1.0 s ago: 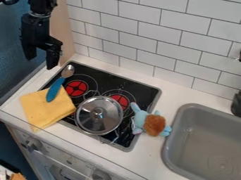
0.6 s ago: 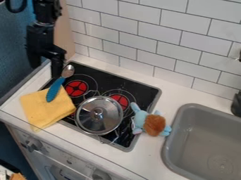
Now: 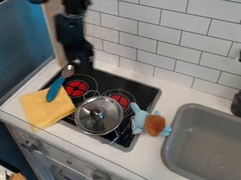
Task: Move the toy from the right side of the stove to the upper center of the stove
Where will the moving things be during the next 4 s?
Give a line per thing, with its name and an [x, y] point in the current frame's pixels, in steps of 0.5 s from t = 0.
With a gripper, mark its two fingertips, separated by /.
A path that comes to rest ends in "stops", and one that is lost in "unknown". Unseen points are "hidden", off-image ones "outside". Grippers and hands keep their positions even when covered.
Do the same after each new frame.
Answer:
blue and brown plush toy: [149, 123] [149, 123] [149, 123] [149, 123] [151, 124] [145, 114] [131, 72] [103, 63] [97, 76]
black robot gripper: [76, 72]/[87, 72] [113, 88]/[123, 87] [124, 108]/[132, 99] [135, 129]/[142, 111] [139, 130]/[143, 120] [134, 119]/[138, 110] [120, 78]/[124, 71] [96, 70]/[99, 63] [89, 82]/[92, 75]

